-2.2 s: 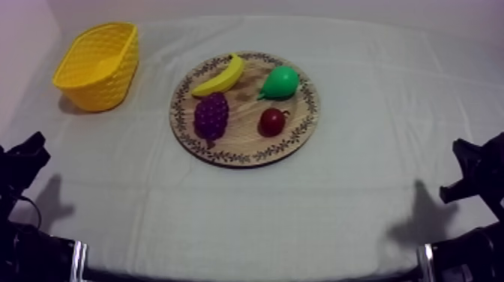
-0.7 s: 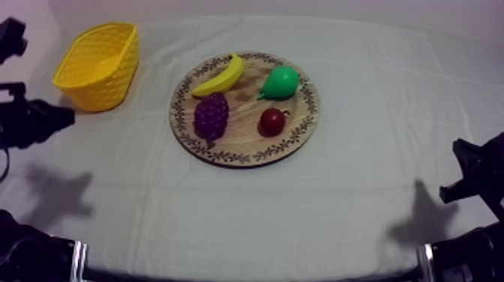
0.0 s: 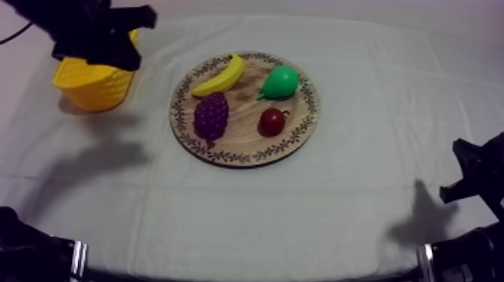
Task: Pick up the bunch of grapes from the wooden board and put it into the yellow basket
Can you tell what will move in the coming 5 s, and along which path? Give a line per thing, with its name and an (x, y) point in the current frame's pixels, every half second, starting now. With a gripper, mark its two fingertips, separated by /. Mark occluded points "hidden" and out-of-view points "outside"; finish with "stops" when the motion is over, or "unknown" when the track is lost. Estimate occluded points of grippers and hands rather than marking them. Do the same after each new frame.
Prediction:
purple grape bunch: (211, 117) (211, 117) (211, 117) (211, 117) (211, 117) (211, 117) (211, 112) (211, 99) (204, 83) (170, 57) (136, 32)
robot's left gripper: (128, 68)/(128, 68) (189, 67)/(189, 67) (184, 68)/(211, 73) (171, 75)/(227, 90) (177, 101)/(230, 118) (185, 109)/(233, 124) (192, 111)/(237, 124) (197, 111)/(230, 121) (191, 73)/(230, 83) (171, 49)/(210, 56) (128, 33)/(163, 35)

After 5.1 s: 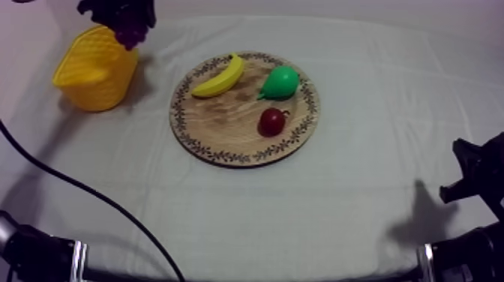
purple grape bunch: (129, 27) (90, 20) (90, 30) (98, 44) (104, 67) (106, 79) stops
robot's left gripper: (118, 30)/(152, 31) (80, 25)/(110, 22) (78, 31)/(107, 28) (90, 48)/(119, 47) (92, 60)/(122, 58) (86, 63)/(125, 61) (77, 51)/(118, 47) (63, 38)/(95, 33) (46, 44)/(70, 43) (45, 73)/(47, 73) (45, 134)/(45, 134)

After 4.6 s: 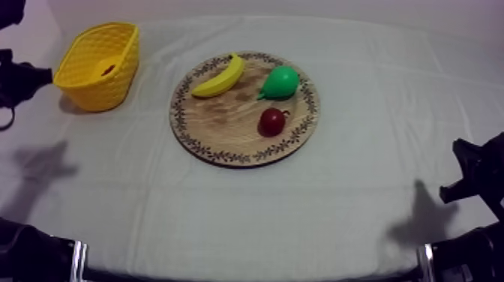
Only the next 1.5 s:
robot's left gripper: (44, 83)/(45, 83) (48, 144)/(48, 144) (42, 144)/(43, 144) (38, 143)/(38, 143)

